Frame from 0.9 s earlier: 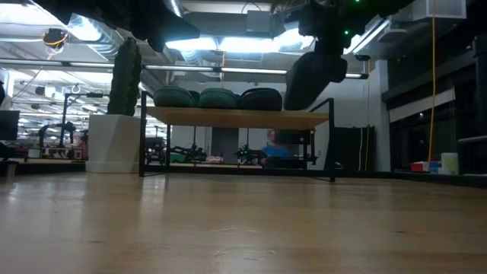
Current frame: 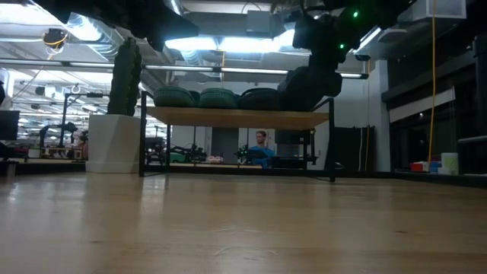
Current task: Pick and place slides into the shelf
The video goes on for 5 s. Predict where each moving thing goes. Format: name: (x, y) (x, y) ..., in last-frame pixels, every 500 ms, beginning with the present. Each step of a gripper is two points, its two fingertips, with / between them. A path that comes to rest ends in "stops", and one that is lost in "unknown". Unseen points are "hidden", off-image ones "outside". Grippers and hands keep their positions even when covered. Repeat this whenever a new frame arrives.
black slide sandal: (307, 89) (307, 93) (305, 96) (303, 99) (300, 101) stops
robot's left gripper: (198, 32)/(198, 32) (197, 29)/(197, 29) (197, 29)/(197, 29) (197, 29)/(197, 29) (197, 29)/(197, 29) (197, 28)/(197, 28) (180, 7)/(180, 7) (157, 31)/(157, 31) (137, 27)/(137, 27) (133, 56)/(133, 56) (132, 57)/(132, 57)
robot's right gripper: (306, 75)/(306, 75) (303, 82)/(303, 82) (303, 87)/(303, 87) (301, 93)/(301, 92) (297, 93)/(297, 86) (298, 59)/(300, 53) (311, 26)/(311, 25) (324, 25)/(324, 25) (330, 32)/(330, 32) (352, 39)/(352, 39) (380, 51)/(380, 51)

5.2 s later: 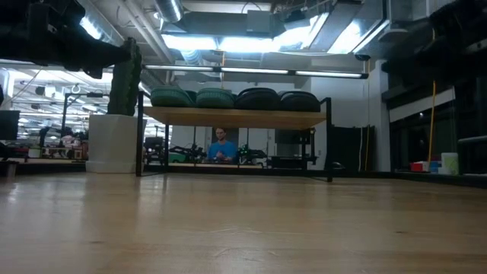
robot's left gripper: (132, 57)/(132, 57) (130, 72)/(130, 72) stops
robot's right gripper: (383, 65)/(383, 65) (383, 75)/(383, 75) (383, 74)/(382, 75) (383, 67)/(382, 68) (383, 67)/(382, 68) (384, 67)/(383, 67) (380, 70)/(379, 70) stops

